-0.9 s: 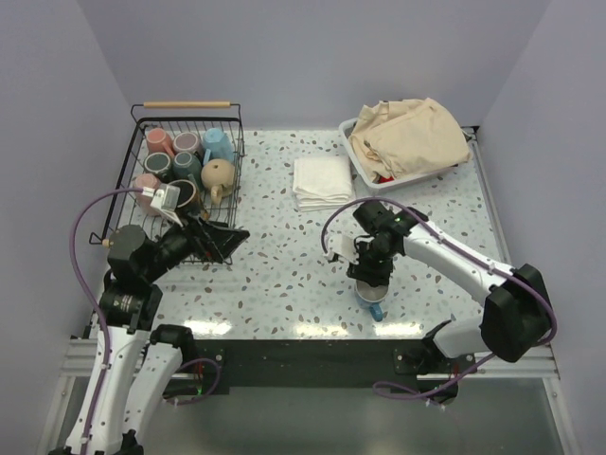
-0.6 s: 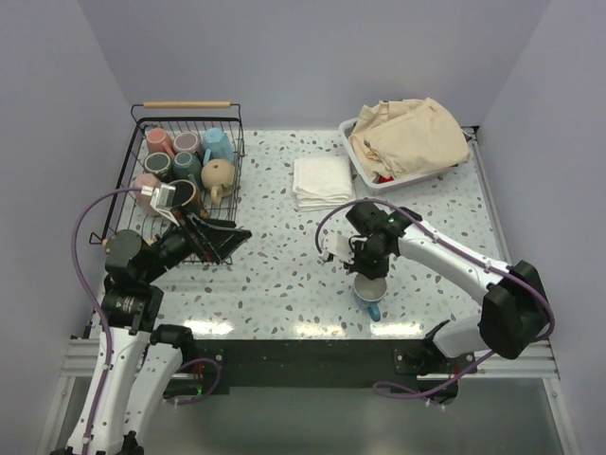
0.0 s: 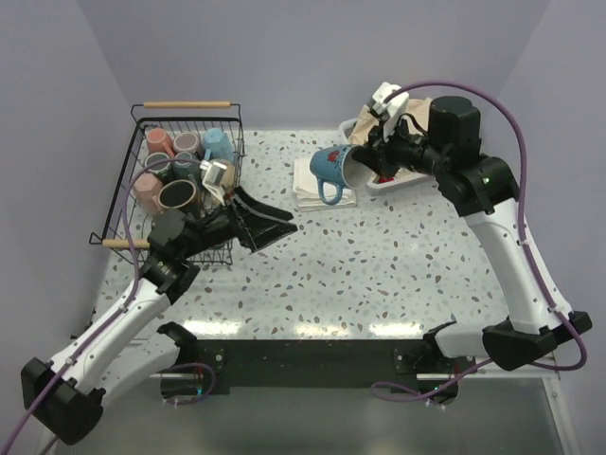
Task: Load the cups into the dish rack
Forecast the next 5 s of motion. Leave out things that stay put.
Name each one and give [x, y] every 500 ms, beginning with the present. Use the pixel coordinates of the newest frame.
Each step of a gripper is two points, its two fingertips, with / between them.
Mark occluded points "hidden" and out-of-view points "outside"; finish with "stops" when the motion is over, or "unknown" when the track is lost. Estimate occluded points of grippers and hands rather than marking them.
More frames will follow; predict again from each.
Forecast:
blue mug with red flower: [337, 169] [309, 168] [309, 170] [285, 174] [212, 157] hidden hidden [151, 218] [153, 225] stops
robot's left gripper: [292, 214]/[296, 224] [320, 190]/[317, 197] [319, 191]/[317, 190] [295, 195]/[295, 196] [218, 181]/[223, 180] [163, 185]/[167, 182] [149, 209]/[152, 205] [147, 218]/[149, 215] [154, 228]/[156, 225] [154, 234]/[159, 227] [145, 232]/[157, 214]
robot's right gripper: [354, 153]/[355, 151] [324, 153]/[325, 151] [321, 150]/[321, 147] [323, 192]/[329, 155] [346, 209]/[370, 179] [372, 221]/[399, 210] [374, 217]/[401, 205] stops

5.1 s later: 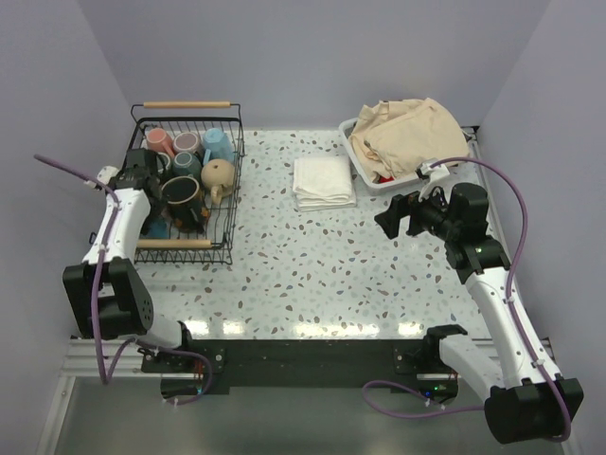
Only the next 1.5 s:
robot's left gripper: [143, 229]/[156, 211] [143, 201]/[168, 176] [182, 172]/[215, 174] [176, 171]/[211, 176]
robot's right gripper: [376, 216]/[405, 204] [386, 211]/[418, 201] [445, 164]/[490, 164] [468, 165]/[518, 169]

